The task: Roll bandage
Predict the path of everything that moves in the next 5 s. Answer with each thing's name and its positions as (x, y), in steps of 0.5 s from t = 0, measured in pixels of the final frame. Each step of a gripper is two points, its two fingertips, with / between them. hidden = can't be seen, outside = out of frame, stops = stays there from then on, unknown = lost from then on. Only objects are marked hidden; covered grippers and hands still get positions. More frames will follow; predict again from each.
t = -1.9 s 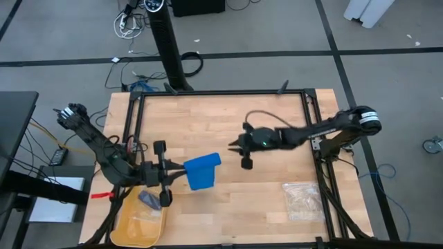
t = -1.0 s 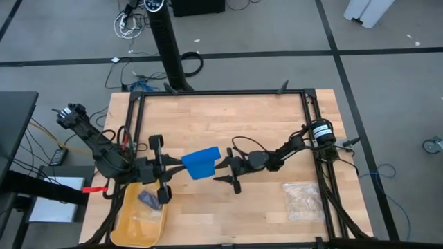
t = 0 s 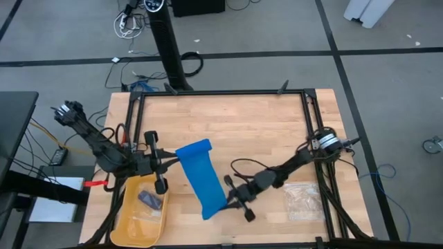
blue bandage roll: (203, 177) (204, 176) (202, 169) (196, 155) (194, 150) (195, 152) (196, 154) (197, 164) (197, 186) (195, 181) (196, 179)
robot's left gripper: (184, 155)/(185, 156) (185, 155)/(185, 155) (188, 161)/(188, 162) (188, 174)/(188, 175) (185, 187)/(185, 188) (186, 187)/(186, 188) (185, 186)/(186, 187) stops
robot's right gripper: (219, 211)/(219, 211) (219, 212)/(219, 212) (210, 184)/(210, 184) (200, 134)/(200, 134) (194, 115)/(194, 115) (194, 123)/(197, 116) (201, 125)/(204, 117) (200, 129)/(205, 119) (222, 139)/(225, 130) (227, 168)/(228, 161) (227, 184)/(226, 176)

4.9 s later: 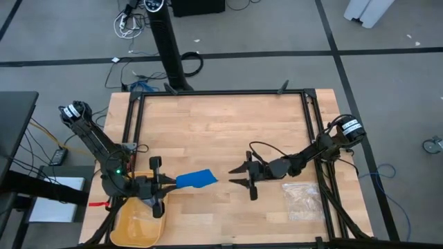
blue bandage roll: (196, 179) (197, 177) (199, 175) (200, 175) (202, 175) (205, 177) (208, 179) (207, 177) (208, 176) (209, 178) (211, 180)
robot's left gripper: (184, 184)/(184, 185) (184, 184)/(184, 185) (186, 181)/(186, 182) (185, 179)/(185, 180) (185, 175)/(185, 176) (184, 156)/(184, 157) (187, 155)/(187, 156) (201, 171)/(202, 172) (210, 187)/(210, 188) stops
robot's right gripper: (229, 181)/(228, 173) (220, 182)/(219, 173) (219, 182)/(218, 173) (217, 184)/(216, 176) (210, 188)/(210, 187) (224, 219)/(224, 219) (223, 224)/(222, 224) (202, 193)/(202, 193) (194, 158)/(194, 158) (199, 153)/(199, 148) (208, 157)/(209, 149)

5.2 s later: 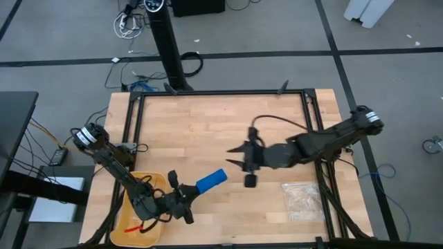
blue bandage roll: (211, 181) (206, 187) (210, 178) (211, 176) (213, 179) (215, 181) (216, 184) (216, 192) (217, 197) (218, 202) (220, 206)
robot's left gripper: (205, 187)/(205, 188) (197, 191)/(197, 192) (201, 183)/(201, 184) (201, 180)/(201, 181) (201, 175)/(201, 176) (204, 177)/(204, 178) (208, 191)/(209, 192) (207, 199)/(207, 200) (209, 203)/(209, 204) (211, 207)/(211, 207) (211, 211)/(211, 212)
robot's right gripper: (226, 158)/(227, 151) (232, 178)/(232, 171) (220, 185)/(218, 175) (219, 182)/(218, 177) (224, 200)/(224, 200) (223, 202)/(223, 202) (218, 184)/(218, 184) (218, 183)/(218, 182) (218, 188)/(218, 182) (220, 206)/(218, 200) (213, 205)/(211, 197)

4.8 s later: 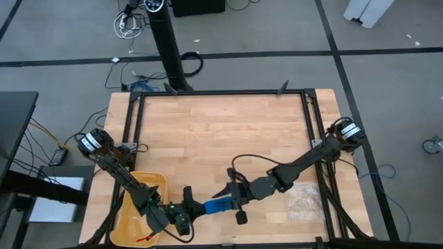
robot's right gripper: (213, 203)/(212, 197) (214, 207)/(212, 199) (213, 205)/(213, 205) (214, 208)/(212, 202) (214, 206)/(213, 206) (212, 200)/(212, 200) (213, 202)/(212, 195) (215, 196)/(214, 188) (211, 206)/(211, 206) (211, 204)/(211, 204) (219, 189)/(219, 186)

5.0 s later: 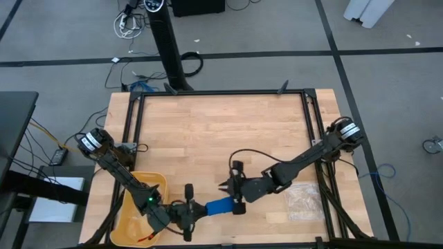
blue bandage roll: (221, 206) (227, 181) (223, 169) (219, 160) (217, 158) (214, 157) (212, 155) (208, 153) stops
clear plastic bag: (304, 201) (304, 201) (304, 201) (304, 201) (304, 201) (304, 201) (304, 201) (304, 201) (304, 201) (304, 201) (285, 201)
robot's left gripper: (213, 210)/(213, 211) (222, 183)/(222, 184) (221, 167)/(221, 168) (215, 162)/(216, 163) (212, 162)/(213, 165) (202, 160)/(202, 161) (201, 160)/(202, 165) (196, 165)/(196, 165) (213, 193)/(213, 193) (214, 196)/(214, 196) (215, 191)/(215, 191)
robot's right gripper: (219, 189)/(219, 186) (244, 172)/(245, 168) (244, 170)/(245, 167) (244, 169)/(245, 166) (245, 169)/(246, 164) (246, 172)/(247, 167) (250, 176)/(250, 171) (261, 186)/(261, 183) (287, 189)/(288, 186) (294, 186)/(295, 182) (282, 184)/(282, 184)

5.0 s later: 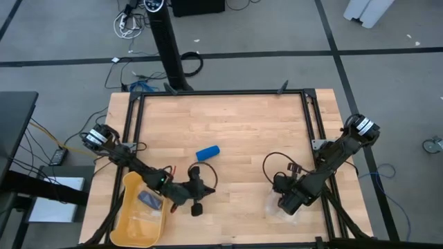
clear plastic bag: (285, 201) (285, 201) (277, 197) (265, 191) (256, 184) (253, 180) (251, 178) (250, 178) (242, 179) (236, 180) (236, 180)
robot's left gripper: (215, 191)/(215, 191) (214, 192)/(214, 193) (214, 192)/(214, 193) (222, 186)/(223, 187) (232, 178)/(232, 188) (236, 171)/(237, 181) (233, 173)/(235, 183) (238, 171)/(239, 179) (237, 172)/(237, 172) (235, 180)/(235, 180) (235, 177)/(235, 177)
robot's right gripper: (282, 184)/(282, 184) (282, 187)/(284, 182) (280, 183)/(280, 183) (258, 181)/(258, 181) (248, 176)/(248, 176) (246, 174)/(246, 174) (246, 174)/(246, 174) (246, 173)/(246, 173) (249, 182)/(250, 179) (238, 182)/(239, 178) (236, 181)/(236, 178)

